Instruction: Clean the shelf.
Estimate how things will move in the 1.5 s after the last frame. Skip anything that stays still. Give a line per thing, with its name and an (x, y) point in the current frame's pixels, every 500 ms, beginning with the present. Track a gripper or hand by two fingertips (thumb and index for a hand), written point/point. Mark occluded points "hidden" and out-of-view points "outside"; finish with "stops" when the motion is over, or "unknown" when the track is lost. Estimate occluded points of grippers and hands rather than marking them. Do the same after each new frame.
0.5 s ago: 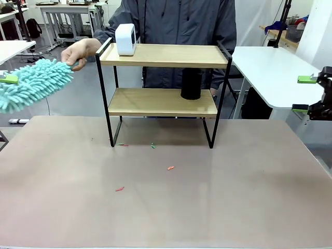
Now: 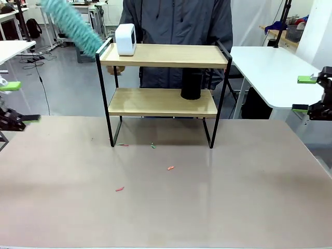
turquoise microfiber duster: (76, 28) (140, 27) stops
human hand: (113, 62)/(120, 70) (144, 66)/(149, 74) (145, 66)/(151, 75) (147, 67)/(153, 75)
robot's left gripper: (22, 90)/(41, 118) (28, 94)/(49, 122) stops

